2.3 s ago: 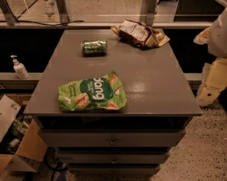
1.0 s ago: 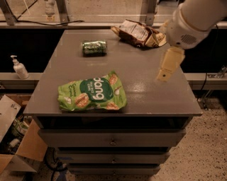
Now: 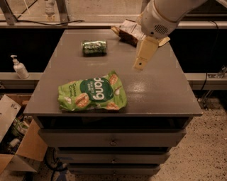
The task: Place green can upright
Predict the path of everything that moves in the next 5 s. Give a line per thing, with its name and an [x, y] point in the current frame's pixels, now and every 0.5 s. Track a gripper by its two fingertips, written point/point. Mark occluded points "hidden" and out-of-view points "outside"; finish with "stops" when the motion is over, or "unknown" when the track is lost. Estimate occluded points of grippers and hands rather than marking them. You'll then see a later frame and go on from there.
green can: [94, 48] [94, 48] [94, 48] [94, 48] [94, 48] [94, 48] [94, 48] [94, 48] [93, 50] [97, 47] [101, 43]
robot gripper: [137, 71]/[137, 22] [118, 69]/[120, 24] [105, 70]/[108, 29] [99, 67]/[102, 31] [96, 64]/[99, 32] [94, 65]/[97, 36] [93, 64]/[95, 38] [90, 58]/[92, 43] [90, 57]/[92, 44] [92, 54]/[94, 41] [94, 48]/[98, 35]

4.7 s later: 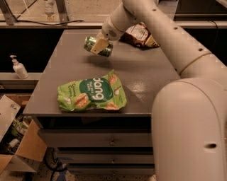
green can: [98, 46] [103, 43] [108, 42] [110, 43] [113, 43] [118, 44] [121, 46] [123, 47] stops
robot gripper: [92, 53]/[95, 40] [96, 48]/[99, 35] [100, 47]/[104, 34] [102, 46]/[106, 34] [105, 46]/[110, 35] [110, 46]/[115, 36] [115, 48]/[119, 38] [116, 49]/[120, 39] stops

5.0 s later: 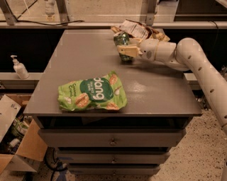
green can: [123, 46] [121, 45] [108, 47] [106, 46] [105, 48] [104, 49] stops
robot gripper: [117, 49]/[121, 40] [121, 53]/[127, 40] [130, 64]/[140, 40] [133, 62]/[143, 38] [128, 58]/[140, 32] [122, 55]/[133, 27] [115, 54]/[124, 23] [108, 54]/[116, 22] [102, 54]/[108, 22] [97, 56]/[103, 25] [95, 59]/[99, 28]

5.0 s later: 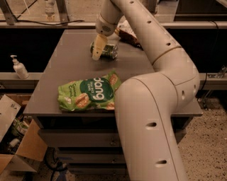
green can: [104, 50] [104, 50] [104, 50] [104, 50] [104, 50] [105, 49] [107, 47] [114, 39] [118, 32] [121, 37] [124, 42]
robot gripper: [95, 59]/[99, 28] [98, 61]/[100, 32] [100, 63]/[101, 35] [98, 61]/[100, 38] [97, 60]/[99, 41] [97, 58]/[99, 42] [99, 53]/[101, 39] [103, 42]/[107, 29] [107, 31]/[111, 21] [112, 34]/[115, 24] [116, 37]/[120, 28]

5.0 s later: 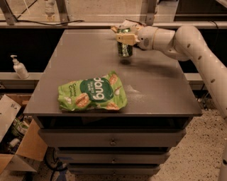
green can: [124, 42] [120, 45] [117, 44] [116, 44] [114, 48] [113, 52] [112, 53] stops
robot gripper: [116, 37]/[120, 28] [113, 39]/[117, 30] [110, 39]/[116, 30] [108, 40]/[114, 30] [106, 44]/[112, 33] [104, 48]/[110, 36] [103, 50]/[110, 37] [103, 54]/[111, 37] [104, 63]/[113, 37] [112, 65]/[126, 35] [120, 65]/[135, 34]

